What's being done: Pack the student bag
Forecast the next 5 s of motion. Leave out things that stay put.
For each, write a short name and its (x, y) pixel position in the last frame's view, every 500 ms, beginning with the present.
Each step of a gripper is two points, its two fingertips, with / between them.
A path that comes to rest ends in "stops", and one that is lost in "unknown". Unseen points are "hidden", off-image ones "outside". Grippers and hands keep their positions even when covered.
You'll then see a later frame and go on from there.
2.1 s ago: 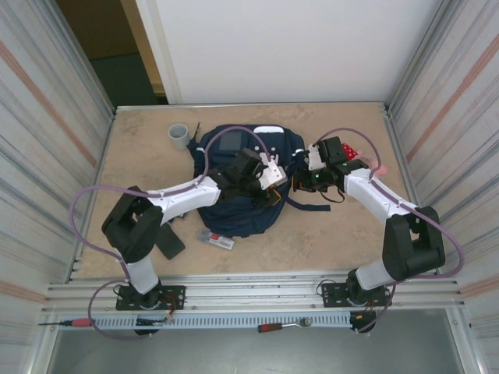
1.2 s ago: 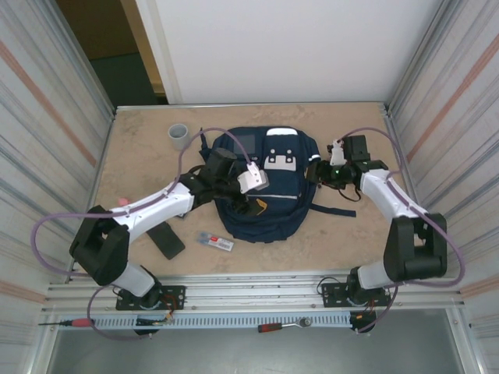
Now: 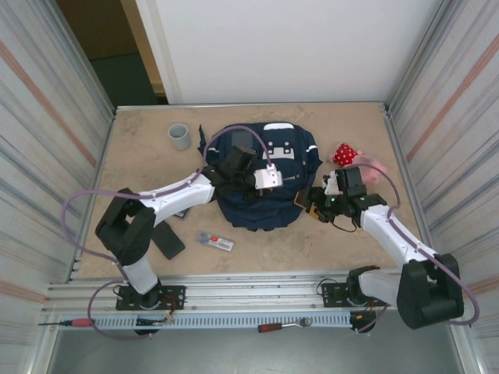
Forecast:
navy blue backpack: (263, 175) (260, 176) (252, 182) (249, 191) (247, 196) (246, 197) (246, 197) (246, 197) (246, 196) (248, 193) (249, 191)
robot's left gripper: (271, 183)/(271, 183) (271, 169)/(271, 170) (261, 164)/(261, 165) (251, 190)/(251, 190) (247, 192)/(247, 193) (246, 193)/(246, 194) (245, 193)/(245, 194) (246, 193)/(246, 194) (246, 192)/(246, 193) (248, 185)/(248, 186) (248, 185)/(248, 186)
robot's right gripper: (295, 201)/(305, 210) (290, 203)/(299, 212) (295, 202)/(308, 207) (297, 194)/(309, 185) (297, 186)/(301, 174) (296, 193)/(297, 184) (297, 192)/(297, 188) (298, 199)/(299, 190) (295, 197)/(297, 187) (294, 203)/(296, 197) (292, 193)/(295, 187)

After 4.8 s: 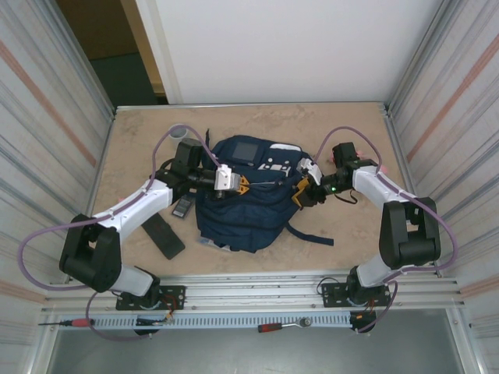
navy blue backpack: (249, 192) (250, 189) (251, 189) (252, 187) (253, 184) (254, 181) (255, 179) (256, 178) (258, 181) stops
robot's left gripper: (248, 185)/(248, 186) (248, 184)/(248, 185) (249, 183)/(249, 184) (255, 181)/(255, 182) (257, 180)/(257, 181) (262, 178)/(263, 179) (270, 178)/(270, 178) (270, 177)/(271, 178) (272, 183)/(272, 183) (268, 185)/(269, 185) (250, 171)/(256, 181)
robot's right gripper: (292, 198)/(295, 191) (292, 191)/(294, 187) (293, 189)/(293, 188) (294, 190)/(294, 190) (284, 201)/(284, 201) (283, 198)/(283, 198) (277, 200)/(277, 200) (284, 190)/(292, 196) (289, 177)/(295, 186) (287, 180)/(288, 183) (278, 177)/(279, 179)

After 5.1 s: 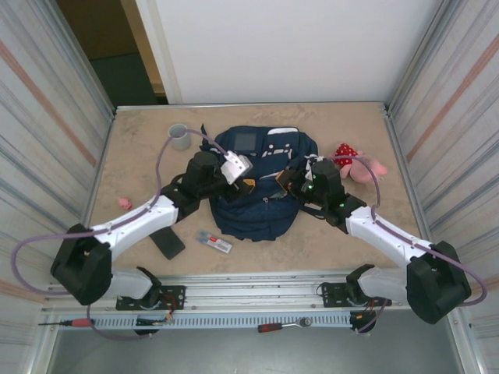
navy blue backpack: (260, 181) (259, 180) (258, 180) (258, 180) (261, 180) (268, 180) (269, 180) (272, 181) (273, 181) stops
robot's left gripper: (243, 168)/(252, 179) (235, 190)/(250, 196) (255, 206)/(268, 210) (258, 203)/(266, 205) (252, 204)/(253, 204) (244, 203)/(244, 203) (249, 205)/(250, 205) (238, 200)/(239, 200) (242, 200)/(242, 200) (236, 192)/(236, 192) (232, 186)/(232, 186)

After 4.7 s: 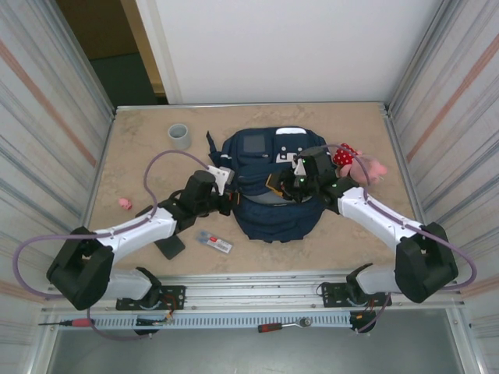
flat black rectangular case: (161, 232) (161, 232) (161, 232) (161, 232) (161, 232) (161, 232) (161, 232) (167, 223) (200, 214) (240, 206) (279, 197)
robot's left gripper: (237, 194)/(238, 194) (231, 173)/(231, 173) (232, 159)/(233, 159) (201, 159)/(215, 160) (173, 203)/(189, 195) (144, 246)/(166, 227) (155, 246)/(175, 230) (159, 237)/(174, 225) (212, 208)/(229, 213) (250, 189)/(252, 210) (265, 184)/(262, 203)
robot's right gripper: (267, 183)/(270, 186) (274, 165)/(275, 166) (279, 162)/(280, 163) (269, 161)/(270, 162) (262, 164)/(263, 165) (260, 165)/(261, 166) (260, 165)/(261, 166) (260, 165)/(261, 166) (261, 162)/(262, 163) stops

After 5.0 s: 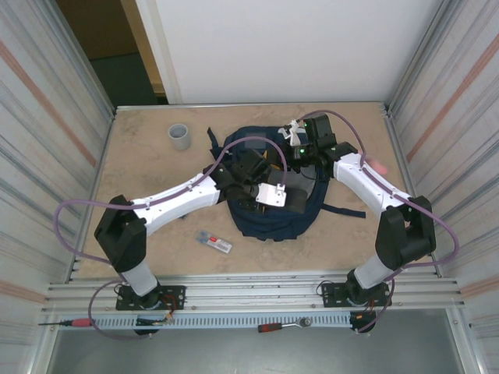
navy blue backpack: (274, 182) (274, 182) (274, 181) (273, 181) (273, 181) (272, 181) (271, 179) (269, 177) (266, 175) stops
flat black rectangular case: (279, 197) (278, 198) (278, 199) (277, 200) (276, 201) (275, 202) (274, 197) (273, 192) (272, 188) stops
robot's left gripper: (265, 184)/(262, 203) (263, 176)/(264, 201) (261, 176)/(265, 203) (239, 139)/(253, 167) (262, 163)/(264, 170) (256, 162)/(257, 163) (256, 161)/(256, 163) (257, 162)/(258, 163) (254, 160)/(255, 161) (253, 156)/(254, 156) (255, 156)/(256, 156)
robot's right gripper: (262, 160)/(262, 161) (261, 156)/(262, 157) (261, 156)/(262, 157) (263, 159)/(263, 160) (267, 160)/(270, 163) (285, 187)/(297, 192) (275, 216)/(289, 198) (274, 207)/(283, 192) (271, 186)/(280, 175) (276, 183)/(292, 184) (279, 189)/(289, 201)

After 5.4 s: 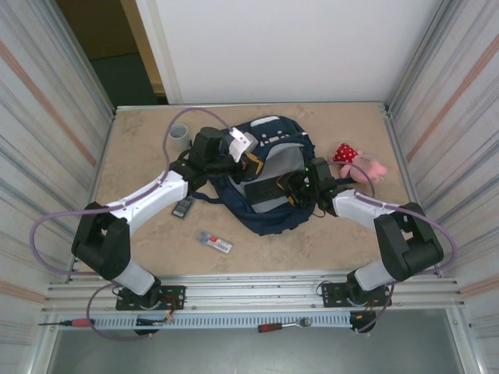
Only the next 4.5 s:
flat black rectangular case: (273, 188) (273, 171) (274, 171) (273, 171) (271, 169) hidden hidden hidden hidden hidden
robot's left gripper: (261, 162)/(262, 162) (268, 167)/(269, 168) (266, 164)/(266, 165) (267, 165)/(268, 166) (268, 167)/(268, 167) (229, 156)/(242, 161) (183, 210)/(199, 199) (162, 232)/(175, 212) (152, 236)/(163, 215) (152, 236)/(164, 215)
robot's right gripper: (279, 183)/(287, 195) (273, 164)/(279, 172) (278, 167)/(285, 176) (280, 178)/(287, 187) (277, 163)/(280, 168) (296, 182)/(306, 194) (303, 187)/(319, 194) (227, 222)/(243, 213) (206, 252)/(218, 236) (210, 249)/(218, 236)

